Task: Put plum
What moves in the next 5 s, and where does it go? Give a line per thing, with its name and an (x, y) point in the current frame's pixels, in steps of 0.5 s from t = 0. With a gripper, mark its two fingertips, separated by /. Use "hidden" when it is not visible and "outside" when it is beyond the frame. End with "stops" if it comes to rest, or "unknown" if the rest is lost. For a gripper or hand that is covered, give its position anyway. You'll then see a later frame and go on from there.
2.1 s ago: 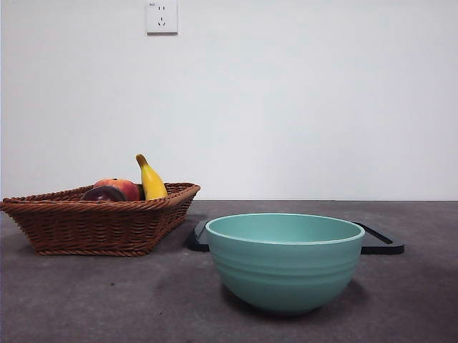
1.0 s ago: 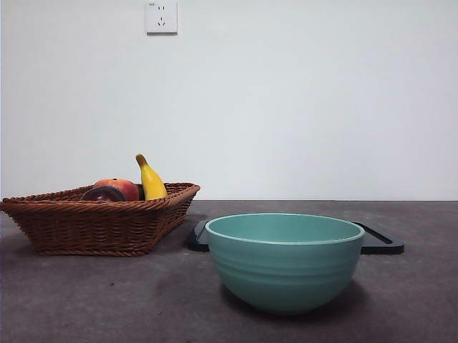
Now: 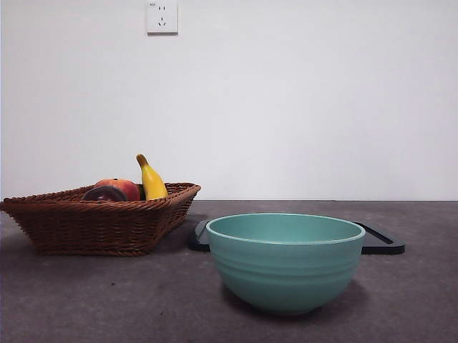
dark red plum: (104, 207) (104, 207) (104, 207) (104, 207) (104, 207) (103, 206) (108, 179) (176, 104) (259, 160) (282, 238) (288, 251)
left gripper: outside outside (14, 39)/(61, 3) (64, 113)/(121, 93) (78, 186)/(133, 179) (78, 219)/(130, 214) (91, 194)/(131, 189) (160, 121)/(207, 111) (242, 179)/(295, 173) (264, 253)/(317, 260) (269, 216)/(324, 218)

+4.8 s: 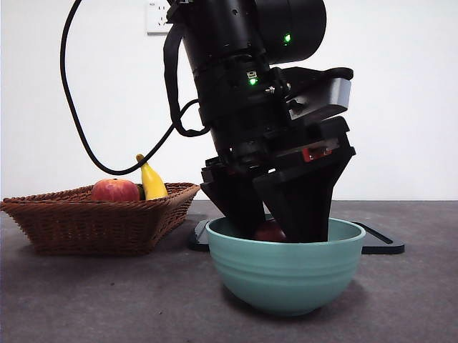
dark red plum: (287, 251) (289, 251) (289, 251) (289, 251) (289, 251) (289, 251) (289, 250) (289, 228) (285, 172) (285, 196) (284, 209)
teal bowl: (285, 263) (285, 263) (285, 263) (285, 263) (285, 263) (285, 263) (285, 262) (284, 237) (279, 178) (281, 201) (281, 215)
left gripper: (265, 264)/(319, 273) (274, 135)/(329, 122) (146, 21)/(194, 0) (90, 80)/(121, 0) (83, 89)/(109, 0) (85, 86)/(111, 0) (85, 86)/(112, 0) (85, 86)/(112, 0) (90, 84)/(115, 0) stops
right gripper: outside outside outside outside (422, 33)/(457, 88) (348, 165)/(389, 189) (317, 238)/(342, 242) (321, 222)/(330, 225) (312, 170)/(319, 173) (311, 194)/(317, 196) (305, 205)/(323, 209)

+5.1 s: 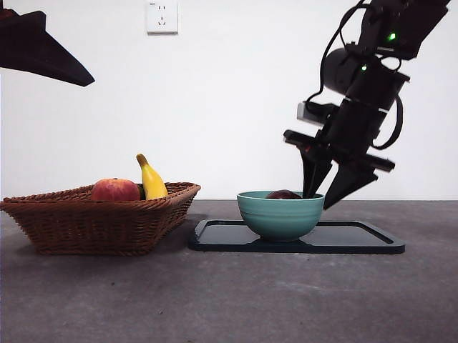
left gripper: (91, 83)/(116, 0) (92, 83)/(117, 0) (97, 80)/(121, 0) (99, 78)/(123, 0) (137, 46)/(165, 0) (227, 74)/(269, 39) (253, 155)/(296, 143) (269, 198)/(310, 198) (271, 212)/(309, 215) (270, 215)/(306, 217) (269, 207)/(296, 209)
right gripper: (304, 206)/(323, 209) (352, 36)/(373, 45) (401, 29)/(420, 50) (421, 37)/(439, 61) (418, 35)/(436, 59) (415, 29)/(433, 55) outside outside outside outside outside

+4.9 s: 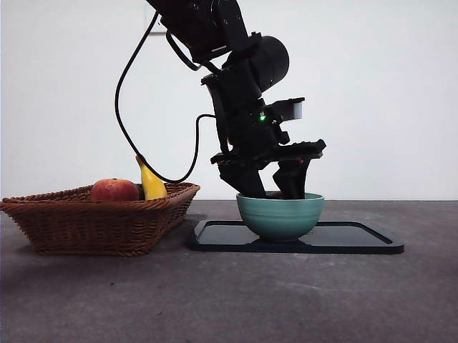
dark red plum: (281, 210) (271, 143) (198, 39) (119, 65) (99, 143) (101, 194) (99, 205) stops
left gripper: (270, 216)/(297, 218) (259, 145)/(289, 147) (183, 46)/(219, 40) (103, 72)/(143, 71) (85, 149)/(124, 148) (91, 201)/(128, 200) (89, 212)/(127, 213) (82, 214)/(127, 215) (78, 187)/(125, 188) (77, 135)/(124, 127) (77, 95)/(117, 57)

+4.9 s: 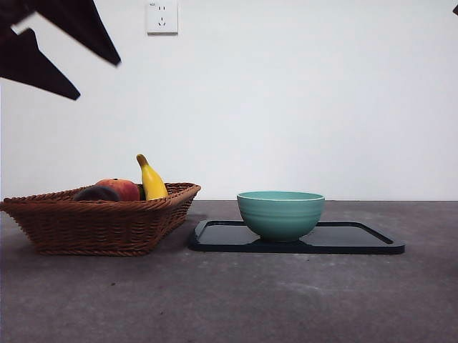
teal bowl: (281, 216) (281, 216) (281, 216) (281, 216) (281, 216) (281, 216) (279, 168) (287, 70) (284, 142) (287, 220) (290, 260)
left gripper: (77, 97)/(119, 64) (74, 77)/(104, 13) (74, 72)/(100, 1) stops
right gripper: (437, 0)/(455, 12) (437, 0)/(455, 12) (432, 0)/(452, 23) (361, 46)/(393, 65) (319, 145)/(350, 156) (308, 209)/(326, 215) (309, 165)/(317, 167) (325, 73)/(334, 75) (321, 137)/(331, 141) (322, 209)/(332, 212) (318, 245)/(339, 247)

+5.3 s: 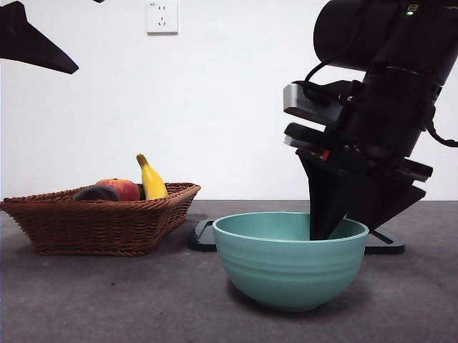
left gripper: (76, 71)/(101, 1) (76, 71)/(101, 1) (76, 71)/(101, 1) (74, 72)/(100, 1) (80, 55)/(94, 21) (85, 44)/(91, 34) (85, 43)/(90, 35) (63, 20)/(68, 15) outside outside outside
right gripper: (313, 245)/(346, 247) (310, 49)/(344, 66) (354, 2)/(390, 23) (370, 2)/(397, 48) (376, 14)/(391, 38) (379, 23)/(386, 30) stops

